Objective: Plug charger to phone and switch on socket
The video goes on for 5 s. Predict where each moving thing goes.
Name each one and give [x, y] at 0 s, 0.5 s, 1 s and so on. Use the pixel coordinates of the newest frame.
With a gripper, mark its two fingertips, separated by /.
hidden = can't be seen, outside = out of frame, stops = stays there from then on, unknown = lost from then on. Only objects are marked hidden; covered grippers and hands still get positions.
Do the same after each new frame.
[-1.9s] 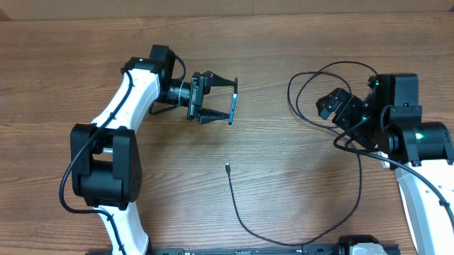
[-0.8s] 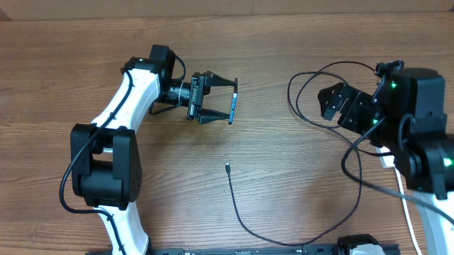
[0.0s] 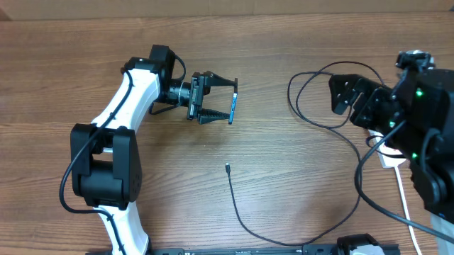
robot's right gripper: [334, 80]/[373, 94] [320, 84]/[356, 94] [299, 95]/[331, 97] [263, 110]/[300, 105] [235, 115]/[277, 110] [239, 106]/[282, 107] [270, 84]/[312, 97] [301, 80]/[338, 101] [275, 88]/[311, 104] [237, 97]/[273, 101] [255, 86]/[294, 99]

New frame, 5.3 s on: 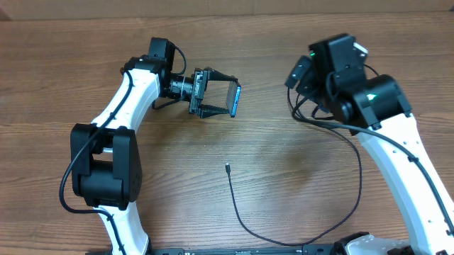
robot's right gripper: [298, 74]/[333, 95] [258, 83]/[291, 90] [229, 96]/[267, 99] [226, 95]/[261, 100] [222, 98]/[257, 102] [226, 96]/[252, 100] [231, 94]/[248, 97] [229, 95]/[245, 98] [229, 95]/[245, 97] [229, 95]/[242, 97] [230, 95]/[240, 97]

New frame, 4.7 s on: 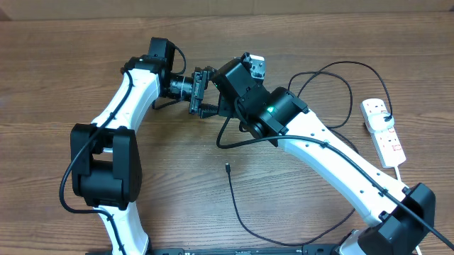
robot's left gripper: [231, 108]/[236, 82] [231, 108]/[236, 82] [231, 109]/[236, 82] [231, 109]/[236, 82] [231, 109]/[236, 82] [232, 107]/[237, 73] [233, 104]/[238, 70] [234, 97]/[237, 77] [235, 92]/[236, 81] [235, 89]/[236, 84] [234, 86]/[234, 86]
robot's right gripper: [229, 95]/[241, 97] [230, 95]/[240, 97] [232, 96]/[239, 97] [233, 96]/[237, 97] [236, 97]/[238, 97] [239, 95]/[240, 95] [248, 81]/[248, 81] [247, 80]/[247, 80] [242, 85]/[242, 87] [239, 86]/[239, 88] [237, 85]/[238, 89]

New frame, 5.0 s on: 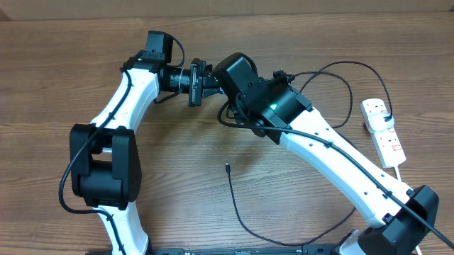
blue Galaxy smartphone: [231, 84] hidden [228, 82] [218, 77] [186, 70] [163, 72] stops
robot's left gripper: [234, 86]/[234, 86] [235, 86]/[235, 86] [233, 87]/[233, 87] [228, 79]/[228, 79] [184, 80]/[185, 80] [166, 81]/[166, 81] stops
robot's right gripper: [237, 85]/[238, 89] [231, 74]/[237, 98] [244, 58]/[265, 91] [308, 82]/[339, 108] [278, 114]/[312, 128] [238, 156]/[256, 157] [227, 170]/[245, 168] [221, 177]/[236, 174] [226, 179]/[237, 177] [226, 176]/[233, 175] [228, 175]/[232, 175]

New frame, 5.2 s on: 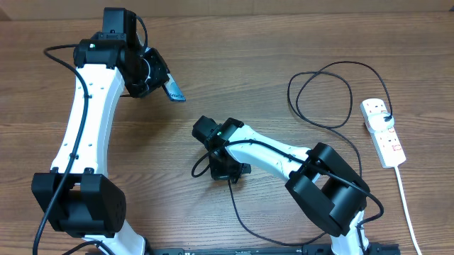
blue Galaxy smartphone: [162, 72] [165, 69] [194, 45] [210, 33] [216, 36] [221, 39] [226, 42] stops
robot's left gripper: [165, 80]/[165, 80] [168, 78]/[168, 78] [195, 51]/[195, 51] [211, 40]/[211, 40] [214, 43]/[214, 43] [225, 50]/[225, 50] stops
robot's right gripper: [229, 175]/[230, 175] [233, 171]/[233, 171] [226, 149]/[226, 149] [222, 126]/[222, 126] [228, 112]/[228, 112] [228, 107]/[228, 107] [233, 105]/[233, 105] stops

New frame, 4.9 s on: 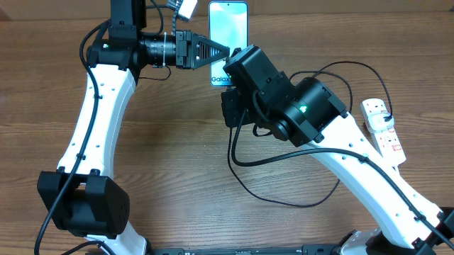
blue Galaxy smartphone: [228, 43] [227, 43] [225, 43] [225, 44] [223, 52] [223, 69] [228, 89] [233, 109] [227, 108] [224, 109] [223, 110]
black charger cable plug: [230, 91] [228, 90] [226, 90] [226, 90] [223, 97] [223, 110] [225, 124] [227, 139] [224, 137] stops
robot's left gripper: [226, 52]/[226, 52] [226, 52]/[226, 52] [224, 53]/[224, 53] [224, 53]/[224, 53] [223, 56]/[223, 56] [223, 79]/[223, 79] [233, 102]/[233, 102] [231, 113]/[231, 113] [226, 111]/[226, 111] [222, 113]/[225, 111] [213, 117]/[227, 112]
robot's right gripper: [233, 102]/[233, 102] [231, 101]/[231, 101] [230, 100]/[230, 100] [229, 92]/[231, 91] [226, 98]/[248, 93] [275, 71]/[313, 79] [299, 68]/[339, 83] stops

